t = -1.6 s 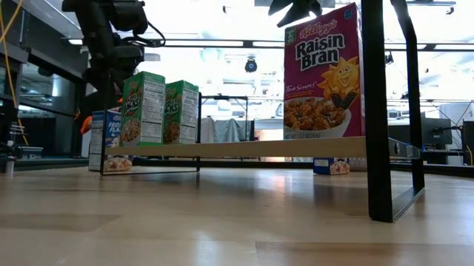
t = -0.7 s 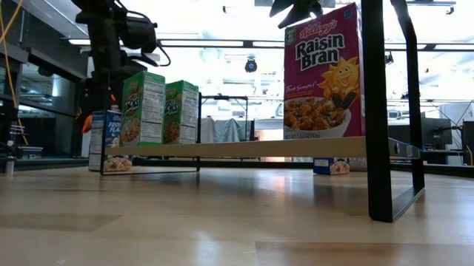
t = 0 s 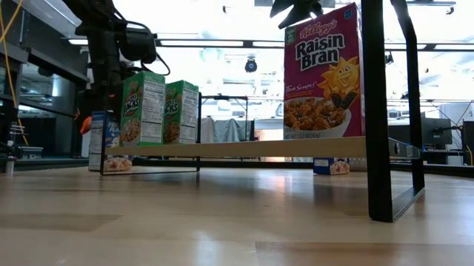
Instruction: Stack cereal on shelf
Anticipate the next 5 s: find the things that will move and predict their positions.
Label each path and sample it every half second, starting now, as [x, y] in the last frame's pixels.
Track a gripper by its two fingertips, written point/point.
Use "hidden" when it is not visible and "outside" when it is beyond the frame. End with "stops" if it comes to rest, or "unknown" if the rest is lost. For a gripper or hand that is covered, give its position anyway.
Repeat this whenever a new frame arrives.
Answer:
blue Frosted Flakes box: [110, 141] [142, 100] [173, 58] [204, 16] [200, 37] [195, 58] [190, 79] [195, 86] [198, 89] [202, 91] [204, 92]
robot's left gripper: [110, 130]/[124, 129] [122, 111]/[129, 111] [164, 25]/[170, 19] [205, 6]/outside [190, 20]/[168, 20] [196, 52]/[171, 55] [202, 60]/[179, 59] [210, 60]/[177, 60] [219, 58]/[186, 58] [221, 64]/[196, 63] [219, 59]/[193, 55]

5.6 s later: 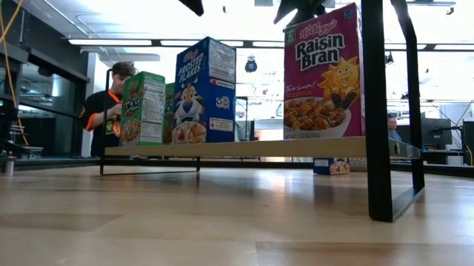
blue Frosted Flakes box: [331, 142] [331, 142] [331, 142] [331, 142] [331, 142] [330, 142] [330, 141] [324, 141] stops
robot's left gripper: [200, 15]/[183, 0] outside outside stops
robot's right gripper: [274, 22]/[283, 31] [316, 72]/[321, 72] [339, 101]/[327, 97] [344, 116]/[330, 111] [345, 116]/[329, 111] [338, 116]/[325, 108] [342, 118]/[324, 112] [331, 118]/[316, 111] [322, 120]/[308, 112] [323, 123]/[310, 118] [324, 136]/[311, 128]

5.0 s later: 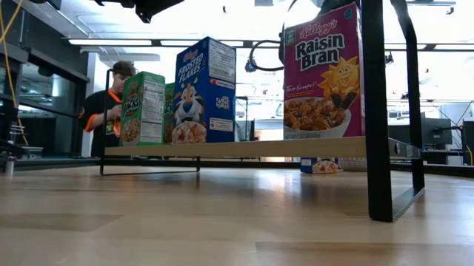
blue Frosted Flakes box: [320, 141] [320, 136] [273, 56] [264, 46] [260, 82] [257, 91] [257, 95] [258, 98] [258, 99] [252, 97] [249, 97]
robot's right gripper: [324, 136]/[311, 128] [321, 131]/[314, 126] [275, 45]/[280, 50] [262, 33]/[270, 42] [254, 69]/[262, 76] [251, 71]/[260, 79] [252, 80]/[262, 86] [252, 80]/[262, 87] [249, 75]/[263, 86] [239, 70]/[254, 83] [233, 66]/[248, 80]

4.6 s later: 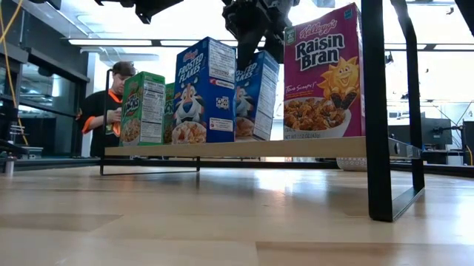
blue Frosted Flakes box: [251, 97] [248, 97] [247, 97] [245, 98] [244, 98] [238, 98] [237, 98] stops
robot's right gripper: [239, 70]/[254, 83] [234, 68]/[250, 81] [234, 70]/[249, 82] [231, 75]/[246, 87] [229, 77]/[243, 89] [222, 75]/[237, 87] [224, 76]/[237, 88] [220, 74]/[235, 87] [223, 75]/[238, 88] [219, 70]/[240, 89] [212, 36]/[227, 58]

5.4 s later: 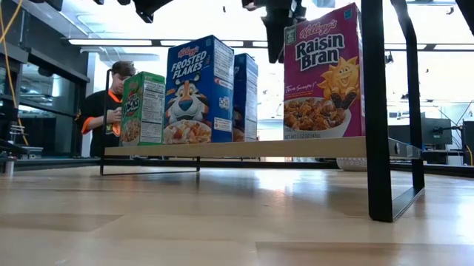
blue Frosted Flakes box: [199, 91] [199, 91] [199, 91] [199, 91] [199, 91] [202, 92] [206, 94] stops
robot's left gripper: outside outside outside outside [190, 81]/[190, 81] [182, 110]/[182, 110] [192, 119]/[192, 119] [181, 74]/[181, 74] outside [143, 43]/[143, 43] [133, 82]/[133, 82]
robot's right gripper: [271, 64]/[280, 64] [294, 61]/[307, 67] [301, 32]/[311, 49] [301, 37]/[312, 55] [304, 44]/[312, 58] [307, 50]/[308, 52] [308, 51]/[308, 51] [307, 51]/[307, 51] [307, 52]/[307, 52] [309, 60]/[309, 60] [310, 61]/[310, 61]

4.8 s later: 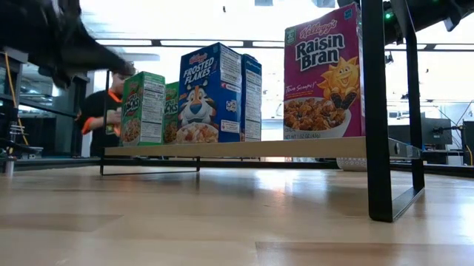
robot's left gripper: [126, 61]/[126, 61] [143, 92]/[143, 92] [148, 100]/[148, 100] [149, 53]/[149, 53] [112, 56]/[112, 56] [125, 82]/[125, 82] [136, 96]/[136, 96] [131, 100]/[131, 100] [133, 98]/[133, 98] [136, 96]/[136, 96] [145, 92]/[145, 92]

